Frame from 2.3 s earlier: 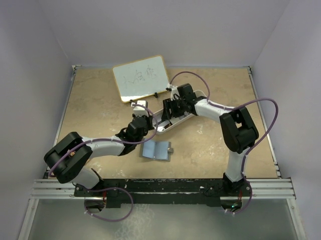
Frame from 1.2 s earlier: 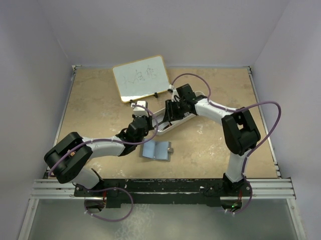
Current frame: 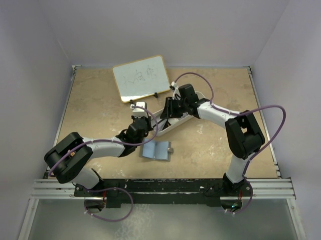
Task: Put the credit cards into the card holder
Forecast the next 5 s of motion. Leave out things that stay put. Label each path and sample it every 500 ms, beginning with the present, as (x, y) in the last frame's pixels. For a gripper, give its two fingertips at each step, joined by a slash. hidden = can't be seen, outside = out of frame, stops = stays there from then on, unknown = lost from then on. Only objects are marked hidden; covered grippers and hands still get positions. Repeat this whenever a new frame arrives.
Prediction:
robot's left gripper: (149, 116)/(150, 116) (148, 117)/(149, 117) (148, 118)/(149, 118) (149, 118)/(150, 118) (149, 118)/(150, 118) (149, 119)/(150, 119) (148, 119)/(149, 119) (148, 118)/(149, 118) (148, 118)/(149, 118) (144, 115)/(146, 115) (147, 110)/(158, 109)
robot's right gripper: (160, 118)/(165, 117) (163, 120)/(164, 120) (167, 120)/(168, 120) (168, 119)/(169, 119) (167, 119)/(172, 118) (163, 124)/(169, 122) (168, 122)/(171, 122) (174, 120)/(174, 120) (171, 119)/(171, 119) (173, 115)/(173, 115) (177, 111)/(181, 111)

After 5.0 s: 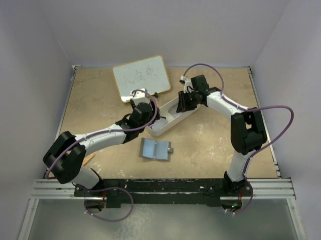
white oblong tray: (175, 113) (177, 112) (176, 110) (171, 107) (168, 106) (170, 106) (173, 107) (175, 108) stops
yellow-framed whiteboard: (141, 79) (141, 79) (141, 79) (138, 78) (134, 78) stops
silver credit card with black stripe: (159, 125) (164, 124) (168, 125) (167, 123) (165, 121) (167, 121) (168, 122) (170, 123) stops
robot's left gripper: (147, 111)/(158, 109) (150, 116)/(156, 116) (159, 120)/(160, 120) (154, 117)/(155, 117) (154, 116)/(155, 116) (156, 116)/(157, 116) (157, 116)/(158, 116) stops
robot's right gripper: (177, 112)/(180, 111) (178, 111)/(183, 110) (178, 110)/(184, 107) (173, 114)/(178, 108) (169, 108)/(176, 102) (166, 110)/(172, 104) (164, 121)/(169, 115) (169, 120)/(172, 117) (172, 118)/(173, 117) (171, 120)/(172, 119) (170, 121)/(172, 120)

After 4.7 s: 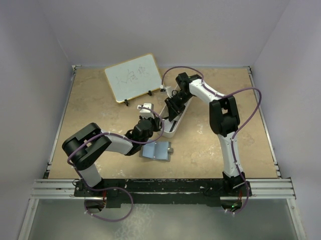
silver credit card with black stripe: (170, 125) (170, 125) (170, 123) (170, 123) (172, 119) (173, 115) (171, 121) (166, 132) (164, 140) (162, 142) (160, 141)
robot's left gripper: (158, 117)/(159, 117) (158, 117)/(159, 117) (158, 117)/(159, 117) (158, 117)/(159, 117) (158, 116)/(159, 116) (152, 108)/(161, 107) (155, 118)/(163, 121) (162, 132)/(167, 134) (164, 139)/(164, 139) (163, 142)/(163, 142) (158, 141)/(158, 141)
robot's right gripper: (170, 120)/(172, 119) (170, 121)/(171, 120) (173, 115)/(173, 115) (170, 120)/(170, 120) (169, 124)/(169, 124) (176, 112)/(176, 112) (173, 121)/(173, 121) (167, 131)/(167, 131) (165, 134)/(165, 134) (163, 135)/(165, 135) (166, 128)/(170, 130)

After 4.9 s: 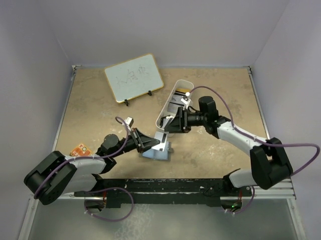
silver credit card with black stripe: (160, 142) (157, 141) (155, 144) (157, 147) (158, 150) (157, 150) (156, 150) (155, 150) (151, 149) (148, 150) (147, 150)
robot's left gripper: (160, 141)/(160, 141) (156, 140)/(157, 140) (154, 144)/(155, 144) (143, 148)/(146, 146) (139, 151)/(141, 150) (139, 151)/(141, 150) (140, 151)/(141, 150) (140, 151)/(141, 150) (141, 151)/(142, 150) (141, 153)/(143, 151) (134, 150)/(142, 145)
robot's right gripper: (165, 130)/(169, 131) (161, 135)/(164, 137) (161, 138)/(161, 138) (162, 141)/(162, 141) (163, 142)/(163, 142) (162, 143)/(162, 143) (161, 143)/(161, 143) (159, 143)/(159, 143) (156, 142)/(156, 142) (153, 144)/(157, 144) (162, 139)/(171, 138)

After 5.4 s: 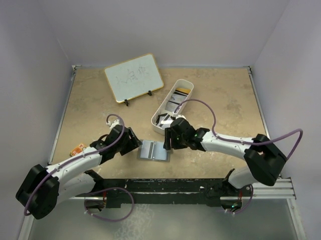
grey card holder with blue sleeves: (154, 151) (155, 151) (151, 150) (146, 149) (144, 150) (141, 151) stops
robot's left gripper: (132, 148)/(141, 143) (138, 150)/(146, 145) (141, 146)/(143, 145) (135, 144)/(135, 144) (138, 147)/(142, 145) (141, 149)/(145, 147) (137, 145)/(141, 143) (132, 147)/(135, 146) (132, 150)/(134, 149) stops
robot's right gripper: (164, 147)/(174, 145) (169, 151)/(173, 151) (165, 153)/(165, 153) (152, 150)/(153, 150) (148, 150)/(148, 150) (151, 149)/(152, 149) (152, 146)/(154, 147) (149, 147)/(153, 148) (146, 147)/(149, 147) (142, 148)/(145, 148) (147, 148)/(150, 148)

